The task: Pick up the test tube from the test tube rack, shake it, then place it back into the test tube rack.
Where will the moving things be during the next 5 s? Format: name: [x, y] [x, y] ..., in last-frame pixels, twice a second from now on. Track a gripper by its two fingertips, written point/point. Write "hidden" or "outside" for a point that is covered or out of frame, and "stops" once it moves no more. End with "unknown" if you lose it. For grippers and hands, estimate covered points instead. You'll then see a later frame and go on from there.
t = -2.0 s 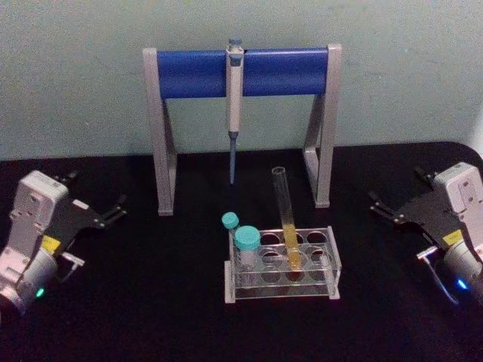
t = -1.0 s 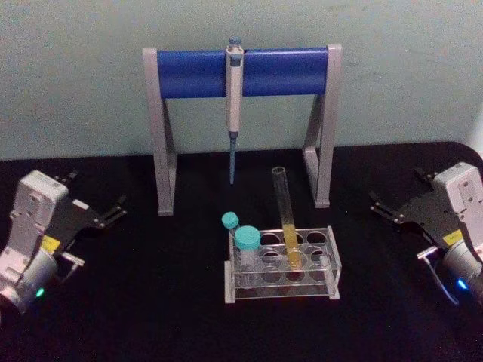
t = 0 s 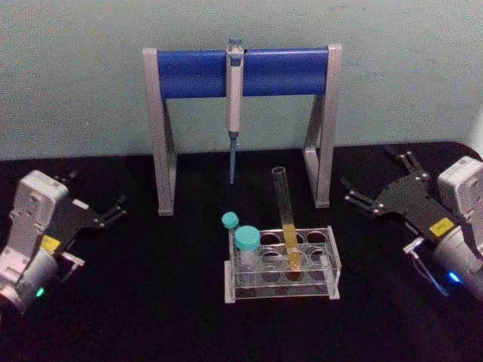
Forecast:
glass test tube with yellow liquid: [287, 221] [287, 221] [287, 221] [287, 221] [287, 221] [287, 221] [287, 220] [287, 219] [288, 217] [289, 213] [291, 203]
robot's right gripper: [346, 179]/[388, 148] [301, 185]/[339, 150] [274, 198]/[307, 163] [267, 204]/[299, 172] [266, 209]/[297, 178] [267, 209]/[298, 178] [269, 207]/[295, 180] [276, 199]/[288, 188] [279, 197]/[287, 190] [280, 197]/[287, 190] [285, 182]/[293, 175]

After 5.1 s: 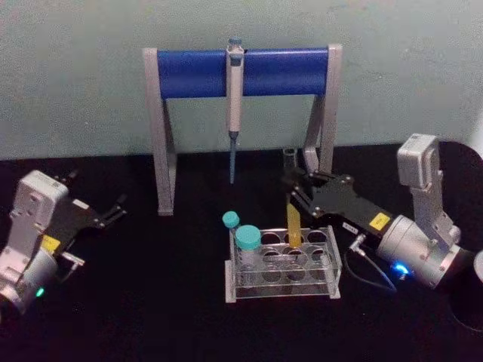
glass test tube with yellow liquid: [292, 198] [307, 174] [309, 170] [299, 179] [305, 181] [336, 172] [327, 155] [309, 160] [321, 178] [343, 175] [329, 159]
robot's right gripper: [287, 178]/[295, 170] [307, 148]/[316, 141] [315, 142]/[324, 135] [295, 151]/[304, 143] [304, 174]/[311, 165] [338, 157]/[347, 149] [326, 130]/[336, 123] [309, 137]/[317, 130] [316, 164]/[323, 156] [345, 155]/[354, 147] [326, 136]/[336, 128]

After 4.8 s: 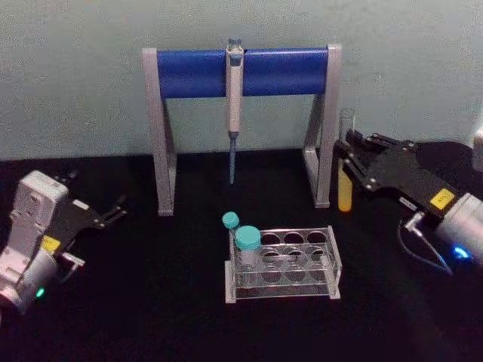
glass test tube with yellow liquid: [346, 161] [308, 160] [298, 175] [324, 187] [316, 174] [308, 164] [306, 189] [333, 175] [304, 177] [301, 185] [298, 194]
robot's right gripper: [341, 141]/[351, 133] [299, 140]/[308, 131] [292, 156]/[299, 146] [331, 167]/[338, 157] [329, 146]/[338, 137] [305, 143]/[313, 135] [304, 168]/[310, 159] [330, 155]/[338, 147] [303, 158]/[311, 149] [299, 165]/[307, 157] [296, 174]/[303, 166]

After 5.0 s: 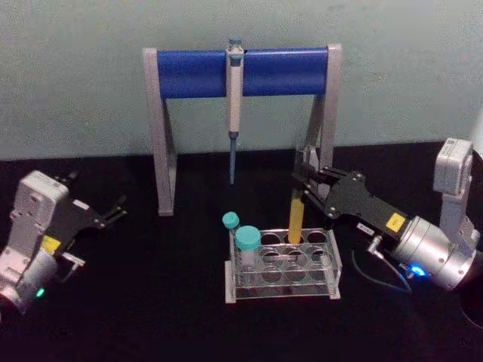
glass test tube with yellow liquid: [298, 194] [296, 201] [294, 208] [293, 213] [292, 216] [291, 220] [292, 220] [292, 220] [287, 221] stops
robot's right gripper: [296, 174]/[303, 166] [294, 181]/[301, 173] [291, 187]/[298, 179] [288, 192]/[295, 184] [285, 198]/[292, 190] [285, 200]/[292, 193] [286, 201]/[292, 193] [286, 201]/[293, 193] [285, 202]/[293, 193] [277, 209]/[298, 185] [274, 213]/[302, 182]

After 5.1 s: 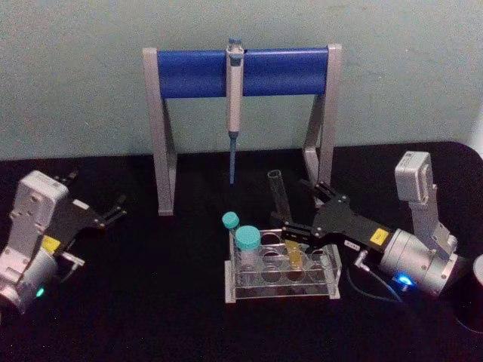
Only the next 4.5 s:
robot's right gripper: [274, 213]/[302, 182] [289, 185]/[323, 153] [340, 178]/[383, 157] [343, 196]/[385, 178] stops

